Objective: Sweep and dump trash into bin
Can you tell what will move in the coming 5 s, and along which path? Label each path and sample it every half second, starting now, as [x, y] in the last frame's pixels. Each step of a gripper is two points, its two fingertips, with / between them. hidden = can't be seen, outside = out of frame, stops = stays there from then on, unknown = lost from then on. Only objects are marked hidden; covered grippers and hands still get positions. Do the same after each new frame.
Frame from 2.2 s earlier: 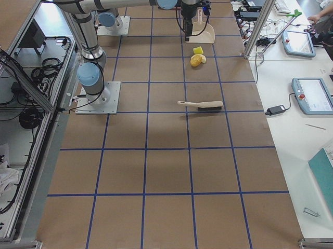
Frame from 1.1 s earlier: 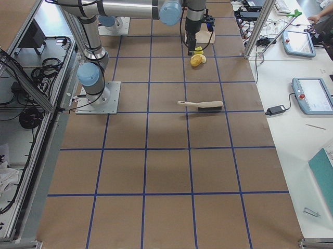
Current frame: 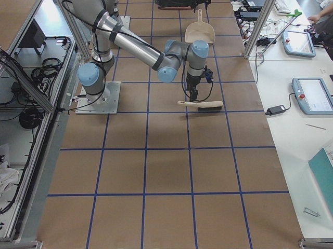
beige hand brush with black bristles: [204, 105] [204, 105] [204, 104] [204, 103] [204, 102] [201, 91] [198, 78] [194, 70] [189, 67] [187, 64] [186, 63]
robot's left gripper: [206, 11]/[195, 14] [207, 16]/[197, 17] [207, 17]/[196, 17] [205, 18]/[196, 18] [205, 18]/[195, 18] [202, 19]/[198, 19] stops
robot's right gripper: [188, 91]/[191, 102] [187, 97]/[190, 108] [186, 100]/[189, 110] [184, 103]/[187, 110] [185, 104]/[186, 107] [185, 89]/[185, 93] [180, 73]/[179, 76] [174, 59]/[174, 62] [171, 55]/[170, 57] [169, 57]/[168, 59] [167, 56]/[167, 59]

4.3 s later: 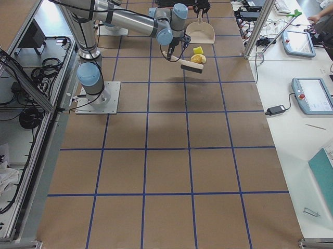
beige hand brush with black bristles: [187, 64] [186, 63] [186, 62] [187, 60] [190, 55] [191, 50] [191, 45] [189, 38] [191, 38] [195, 41] [199, 50]
yellow sponge piece: [198, 50] [198, 50] [198, 50] [199, 50] [200, 48] [202, 43] [205, 39] [208, 36] [209, 35] [209, 36] [209, 32]
orange-yellow potato-like lump: [196, 60] [196, 59] [196, 59] [195, 57] [194, 53] [194, 48] [194, 42] [195, 35] [196, 33] [196, 33] [194, 30]
pale curved bread piece: [201, 58] [201, 58] [201, 58] [201, 56] [200, 53] [201, 48] [201, 43] [203, 38] [203, 37] [203, 37] [202, 33]
robot's right gripper: [170, 57]/[169, 59] [168, 56]/[167, 59] [167, 57]/[167, 59] [170, 56]/[169, 58] [174, 51]/[174, 53] [174, 48]/[174, 51] [174, 43]/[174, 45] [172, 36]/[172, 39] [171, 31]/[171, 34] [173, 32]/[173, 34] [182, 45]/[182, 48]

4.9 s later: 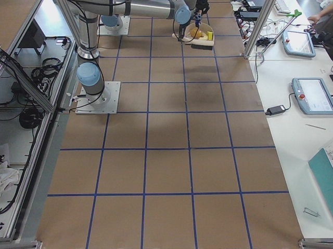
beige hand brush with black bristles: [197, 43] [203, 67] [208, 92] [210, 104] [209, 104] [207, 103] [207, 103] [206, 103] stops
beige dustpan: [199, 33] [195, 20] [191, 8] hidden hidden hidden hidden hidden hidden hidden hidden
yellow sponge piece: [210, 36] [206, 24] [202, 11] hidden hidden hidden hidden hidden hidden hidden hidden
orange-yellow potato-like lump: [196, 33] [192, 21] [188, 9] hidden hidden hidden hidden hidden hidden hidden hidden
pale curved bread piece: [203, 37] [199, 25] [194, 13] hidden hidden hidden hidden hidden hidden hidden hidden
robot's left gripper: [201, 20]/[197, 19] [200, 16]/[197, 16] [195, 5]/[191, 5] outside outside outside outside outside outside outside outside
robot's right gripper: [180, 39]/[180, 42] [187, 62]/[187, 65] [191, 93]/[192, 96] [191, 103]/[192, 107] [190, 103]/[191, 107] [189, 100]/[189, 103] [188, 100]/[189, 103] [188, 100]/[188, 104] stops

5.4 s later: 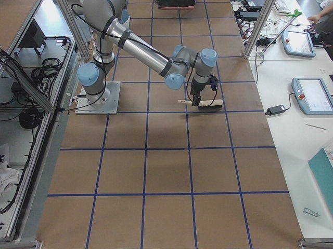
beige dustpan: hidden hidden [203, 17] [202, 19] [201, 24] [200, 29] stops
robot's left gripper: outside outside outside [204, 10]/[200, 10] [203, 15]/[200, 15] [203, 16]/[199, 16] stops
robot's right gripper: [191, 96]/[193, 106] [192, 79]/[194, 91] [186, 53]/[189, 64] [179, 39]/[181, 50] [176, 35]/[178, 46] [172, 28]/[173, 38] [171, 27]/[173, 37] [174, 31]/[176, 42] stops

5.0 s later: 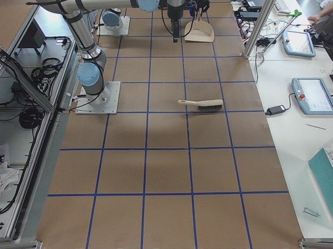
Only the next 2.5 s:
robot's left gripper: [201, 18]/[197, 18] [203, 17]/[195, 16] [205, 6]/[194, 6] outside outside outside

